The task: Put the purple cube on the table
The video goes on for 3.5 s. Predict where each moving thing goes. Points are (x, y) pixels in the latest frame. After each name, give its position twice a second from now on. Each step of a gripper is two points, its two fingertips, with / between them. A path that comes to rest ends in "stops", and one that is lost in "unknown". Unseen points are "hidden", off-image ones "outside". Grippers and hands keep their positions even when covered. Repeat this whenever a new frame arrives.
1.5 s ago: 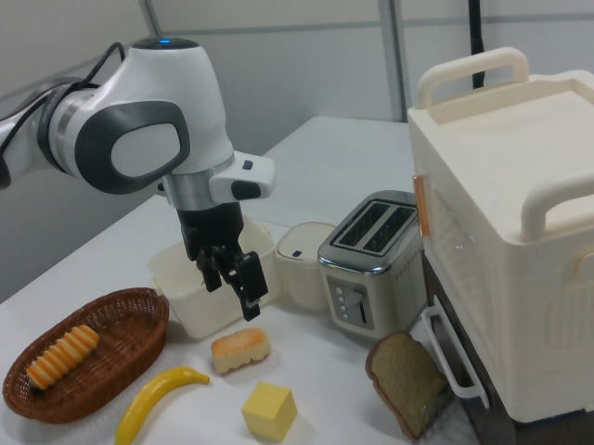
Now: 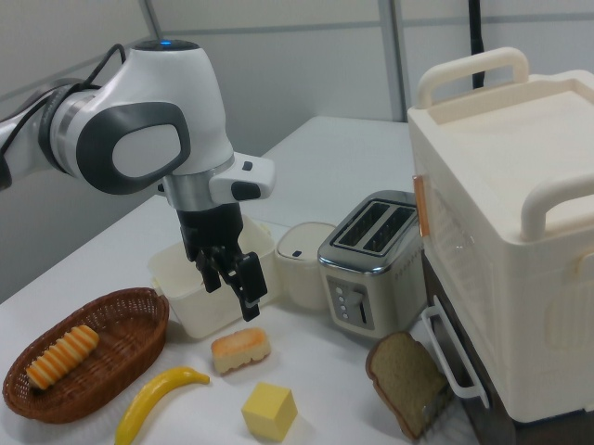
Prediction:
gripper: (251, 316)/(217, 290) (257, 320)/(221, 295) (349, 425)/(298, 393) outside outside outside (333, 426)/(304, 413) (322, 401)/(283, 379)

